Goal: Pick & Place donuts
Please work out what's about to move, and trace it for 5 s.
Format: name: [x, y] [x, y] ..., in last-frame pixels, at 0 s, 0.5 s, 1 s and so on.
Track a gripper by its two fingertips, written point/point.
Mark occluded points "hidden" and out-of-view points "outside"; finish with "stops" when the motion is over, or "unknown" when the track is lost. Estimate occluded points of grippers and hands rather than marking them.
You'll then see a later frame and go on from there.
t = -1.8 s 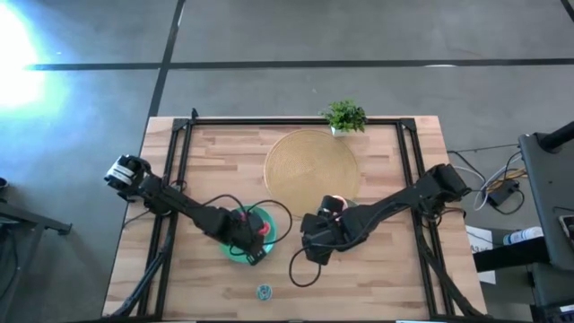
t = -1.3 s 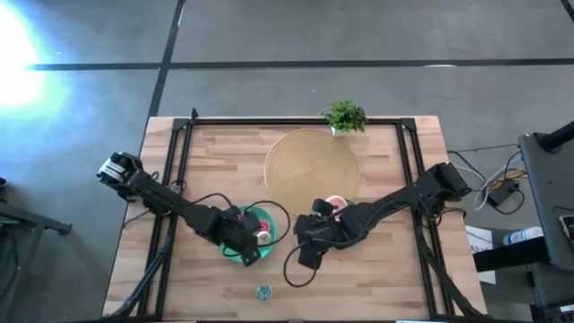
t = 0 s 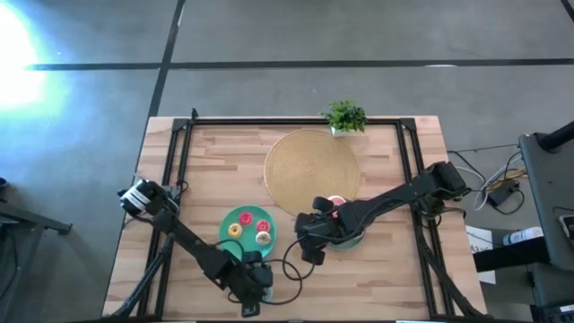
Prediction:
small blue donut: [264, 292] [263, 290] [251, 257] [246, 246] [248, 248] [249, 239] [246, 222] [242, 230] stops
robot's left gripper: [268, 287]/[268, 295] [263, 288]/[263, 289] [250, 252]/[250, 252] [242, 245]/[242, 245] [247, 246]/[249, 252] [249, 228]/[250, 234] [247, 210]/[246, 216] [245, 230]/[242, 236] stops
robot's right gripper: [305, 234]/[306, 229] [309, 233]/[310, 229] [311, 229]/[312, 225] [311, 228]/[311, 224] [299, 229]/[300, 226] [311, 222]/[311, 218] [341, 209]/[341, 206] [343, 222]/[342, 219] [341, 217]/[340, 214] [301, 216]/[301, 214] [261, 234]/[261, 231]

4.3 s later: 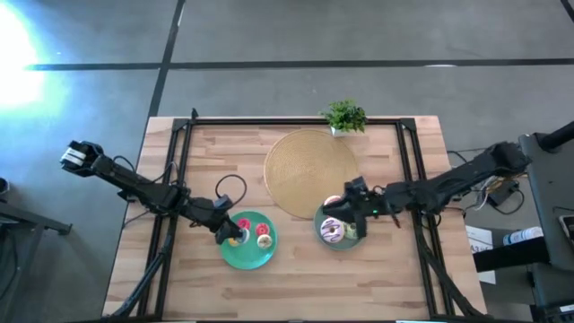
small blue donut: [242, 235] [242, 234] [242, 234] [241, 236] [242, 239] [242, 240] [244, 240] [251, 246] stops
small white donut: [265, 241] [265, 241] [265, 241] hidden [265, 243] [266, 243] [268, 243] [273, 245] stops
robot's left gripper: [242, 231]/[243, 235] [242, 231]/[244, 234] [242, 231]/[243, 234] [242, 231]/[244, 234] [242, 231]/[244, 234] [239, 233]/[241, 236] [238, 238]/[241, 241] [247, 241]/[249, 244] [251, 245]/[253, 249] [250, 244]/[251, 249] [241, 230]/[242, 234]
robot's right gripper: [323, 213]/[323, 211] [272, 227]/[272, 225] [250, 234]/[250, 232] [243, 237]/[243, 235] [250, 238]/[250, 235] [251, 234]/[251, 231] [256, 233]/[256, 231] [256, 234]/[256, 231] [259, 235]/[259, 232] [268, 224]/[268, 221] [322, 205]/[322, 203]

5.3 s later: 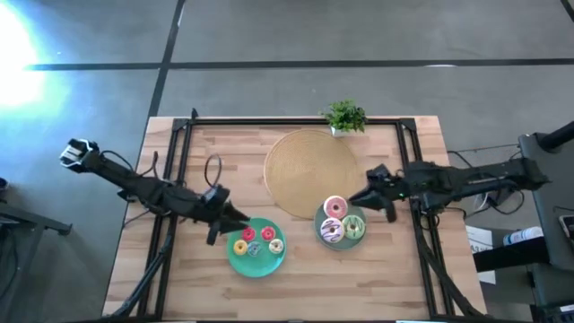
robot's left gripper: [247, 220]/[246, 225] [243, 207]/[239, 213] [231, 200]/[227, 205] [226, 203]/[222, 209] stops
robot's right gripper: [350, 203]/[349, 201] [367, 208]/[366, 206] [362, 215]/[360, 213] [361, 216]/[360, 214] [361, 216]/[359, 214] [361, 216]/[359, 214] [361, 216]/[360, 214] [361, 216]/[360, 214] [361, 216]/[359, 214] [362, 213]/[360, 210] [366, 205]/[365, 201]

